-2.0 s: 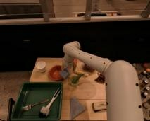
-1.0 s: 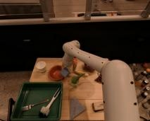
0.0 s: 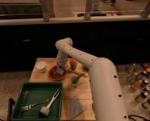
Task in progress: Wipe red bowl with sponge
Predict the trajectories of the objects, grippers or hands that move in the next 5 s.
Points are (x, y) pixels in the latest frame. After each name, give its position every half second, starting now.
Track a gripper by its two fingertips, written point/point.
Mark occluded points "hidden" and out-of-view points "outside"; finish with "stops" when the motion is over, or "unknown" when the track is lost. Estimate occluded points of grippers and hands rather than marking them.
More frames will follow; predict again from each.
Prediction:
blue sponge: (60, 70) (57, 71) (55, 74) (58, 75) (58, 74) (56, 73) (54, 73) (57, 74) (60, 73) (59, 70) (54, 70)
robot's right gripper: (60, 70)/(60, 70) (56, 71)/(56, 71) (55, 74)/(54, 74) (58, 76)/(57, 76) (60, 73)/(59, 73) (57, 71)/(56, 71) (54, 72)/(53, 72) (56, 75)/(56, 75) (60, 73)/(59, 73) (58, 70)/(58, 70) (53, 70)/(52, 70)

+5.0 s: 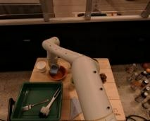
blue sponge: (54, 70) (55, 73) (59, 73) (61, 70) (58, 70) (58, 71) stops
robot's right gripper: (53, 70)/(52, 70) (54, 75)/(53, 75) (60, 75)/(59, 75) (60, 70)/(60, 70) (56, 70)/(56, 70) (57, 72)/(56, 72) stops

